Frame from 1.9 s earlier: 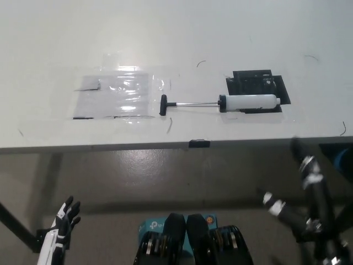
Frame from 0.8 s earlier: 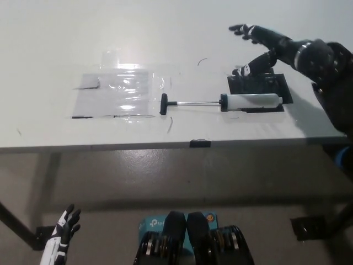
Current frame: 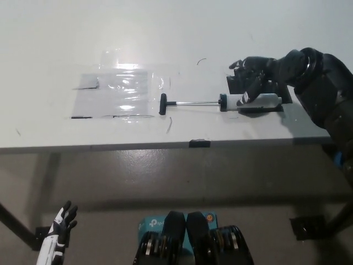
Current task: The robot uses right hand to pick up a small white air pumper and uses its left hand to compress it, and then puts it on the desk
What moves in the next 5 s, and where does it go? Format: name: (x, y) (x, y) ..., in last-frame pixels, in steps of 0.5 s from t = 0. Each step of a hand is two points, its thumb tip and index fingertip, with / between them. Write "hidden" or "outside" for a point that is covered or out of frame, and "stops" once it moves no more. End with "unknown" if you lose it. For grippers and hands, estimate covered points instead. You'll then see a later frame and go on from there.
small white air pump: (224, 103) (224, 103) (224, 103) (229, 91) (233, 78) (232, 75) (226, 66) (220, 63) (215, 76) (205, 123) (202, 137)
left robot hand: (63, 220)/(70, 201) (63, 220)/(70, 201) (61, 221)/(68, 201) (60, 221)/(67, 201) (59, 221)/(66, 201) (59, 223)/(65, 204) (57, 225)/(64, 205) (43, 213)/(55, 188) (3, 176)/(23, 138) (17, 136)/(39, 86) (72, 100)/(90, 74)
right robot hand: (237, 104)/(229, 67) (241, 110)/(232, 76) (243, 117)/(232, 79) (243, 111)/(234, 76) (243, 100)/(237, 71) (244, 96)/(240, 70) (241, 88)/(235, 60) (241, 87)/(231, 56) (243, 107)/(231, 69) (238, 145)/(222, 113) (237, 158)/(219, 128)

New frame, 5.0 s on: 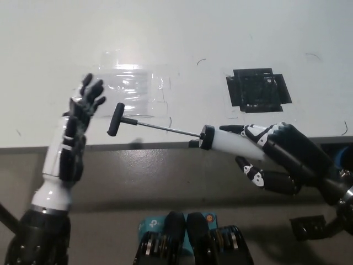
small white air pump: (202, 137) (199, 139) (196, 141) (198, 146) (197, 158) (212, 122) (229, 98) (250, 75) (256, 95) stops
left robot hand: (72, 100)/(90, 74) (91, 99)/(111, 75) (111, 102)/(131, 80) (136, 116)/(156, 96) (140, 136)/(160, 117) (82, 160)/(102, 139) (48, 199)/(68, 176) (57, 232)/(77, 212) (57, 234)/(77, 213) (57, 231)/(77, 211) (60, 221)/(80, 202)
right robot hand: (237, 158)/(219, 128) (232, 159)/(215, 129) (223, 159)/(206, 130) (210, 161)/(191, 132) (205, 170)/(189, 143) (220, 137)/(203, 105) (238, 112)/(225, 87) (257, 90)/(247, 64) (249, 107)/(243, 76) (256, 99)/(253, 57) (265, 64)/(286, 14)

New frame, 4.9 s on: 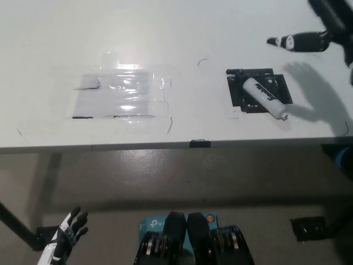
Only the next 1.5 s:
left robot hand: (60, 227)/(79, 208) (63, 200)/(83, 180) (62, 203)/(82, 184) (62, 206)/(81, 187)
right robot hand: (267, 41)/(287, 0) (259, 156)/(283, 69) (234, 201)/(261, 131) (215, 237)/(242, 181)

